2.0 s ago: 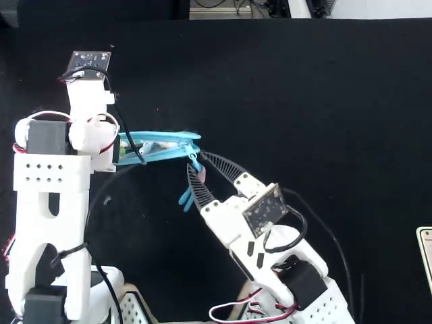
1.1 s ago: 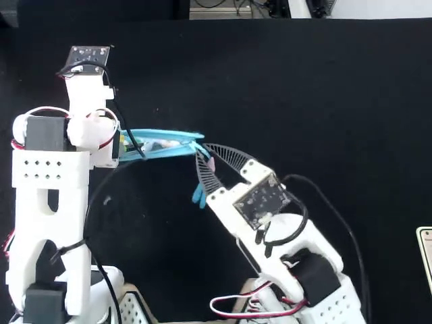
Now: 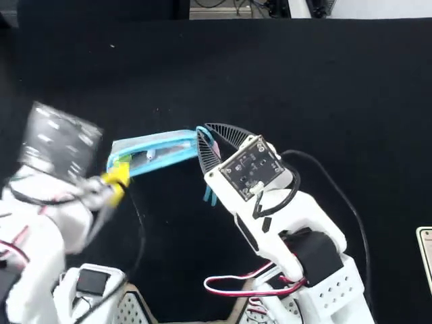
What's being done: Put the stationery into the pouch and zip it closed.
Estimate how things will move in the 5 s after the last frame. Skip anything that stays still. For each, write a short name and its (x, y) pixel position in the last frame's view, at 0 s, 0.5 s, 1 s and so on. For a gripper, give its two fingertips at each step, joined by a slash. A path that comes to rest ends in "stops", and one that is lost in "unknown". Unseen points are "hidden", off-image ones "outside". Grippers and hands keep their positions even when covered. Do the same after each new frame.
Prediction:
blue mesh zipper pouch: (155, 153) (155, 142) (157, 126) (157, 136) (147, 143) (146, 144) (147, 143) (148, 141) (148, 138) (148, 134) (149, 132)
left gripper: (95, 153)/(129, 163) (126, 165)/(158, 186) (105, 115)/(137, 117) (118, 140)/(150, 142) (134, 173)/(169, 184) (154, 184)/(191, 208) (147, 179)/(186, 201) (139, 174)/(181, 194) (127, 167)/(171, 184) (114, 159)/(159, 172) (106, 155)/(153, 166)
right gripper: (198, 129)/(204, 124) (196, 117)/(203, 112) (175, 158)/(180, 151) (173, 155)/(179, 148) (167, 153)/(171, 146) (165, 151)/(170, 144) stops

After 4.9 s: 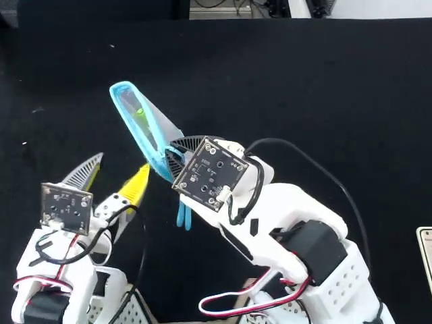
blue mesh zipper pouch: (149, 132) (149, 132) (149, 130) (149, 127) (149, 125) (154, 118) (150, 121) (146, 124) stops
left gripper: (103, 153)/(149, 163) (118, 164)/(166, 177) (126, 152)/(167, 163) (133, 152)/(171, 167) (141, 152)/(176, 171) (133, 149)/(171, 164) (132, 150)/(170, 165) (134, 153)/(171, 169) stops
right gripper: (165, 148)/(170, 142) (165, 148)/(170, 142) (165, 148)/(170, 142) (165, 148)/(170, 142) (165, 148)/(170, 142) (165, 148)/(170, 142) (166, 151)/(170, 145) (162, 156)/(170, 144) (155, 163)/(171, 140) (150, 168)/(171, 136) (150, 161)/(162, 143)

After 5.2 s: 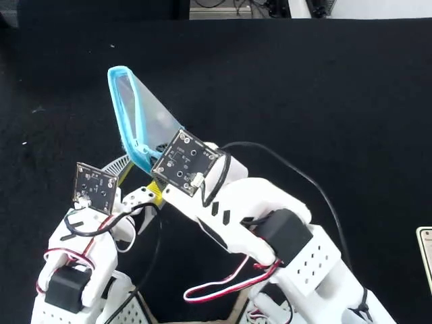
blue mesh zipper pouch: (146, 124) (165, 122) (171, 136) (175, 139) (177, 142) (178, 142) (178, 141) (178, 141) (177, 142) (174, 142) (173, 143)
left gripper: (135, 153)/(169, 170) (142, 161)/(151, 171) (150, 165)/(157, 171) (151, 165)/(158, 172) (153, 165)/(159, 173) (153, 165)/(159, 173) (153, 165)/(160, 172) (153, 167)/(162, 174) (153, 158)/(172, 167) (152, 155)/(170, 160) (153, 159)/(166, 161)
right gripper: (151, 157)/(156, 148) (151, 155)/(155, 147) (173, 146)/(180, 136) (190, 126)/(199, 116) (209, 104)/(218, 95) (224, 80)/(232, 73) (226, 71)/(233, 66) (225, 81)/(233, 76) (226, 92)/(233, 87) (225, 92)/(232, 87) (225, 84)/(233, 80)

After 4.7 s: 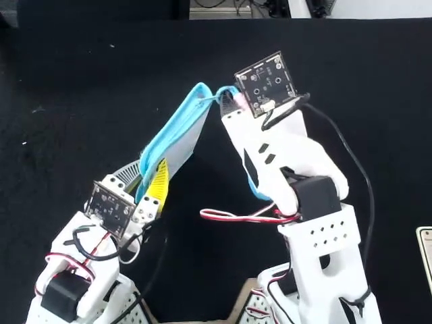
blue mesh zipper pouch: (172, 142) (174, 144) (173, 145) (142, 143) (111, 142) (55, 122) (99, 120) (135, 143) (153, 161) (177, 198) (182, 206)
left gripper: (151, 157)/(165, 159) (154, 160)/(166, 162) (153, 161)/(165, 163) (118, 155)/(129, 155) (82, 150)/(92, 147) (40, 136)/(53, 131) (100, 111)/(108, 111) (170, 118)/(177, 121) (190, 135)/(200, 139) (182, 134)/(203, 141) (147, 156)/(162, 161)
right gripper: (224, 90)/(232, 86) (226, 80)/(234, 76) (225, 94)/(236, 86) (234, 117)/(258, 102) (243, 140)/(279, 117) (274, 161)/(284, 158) (270, 178)/(276, 176) (265, 183)/(272, 181) stops

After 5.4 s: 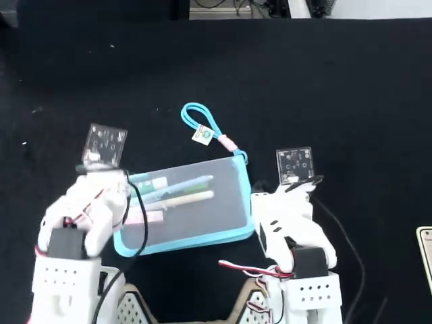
blue mesh zipper pouch: (182, 206) (182, 206) (182, 206) (182, 206) (184, 205) (195, 202) (206, 199) (211, 198) stops
left gripper: (113, 180)/(124, 182) (119, 196)/(127, 198) (109, 202)/(117, 204) (99, 208)/(107, 210) (92, 213)/(100, 215) (94, 213)/(102, 214) (96, 212)/(104, 213) (98, 212)/(106, 213) (105, 212)/(113, 213) stops
right gripper: (257, 183)/(265, 181) (257, 186)/(264, 184) (259, 192)/(267, 190) (262, 199)/(269, 197) (265, 205)/(271, 202) stops

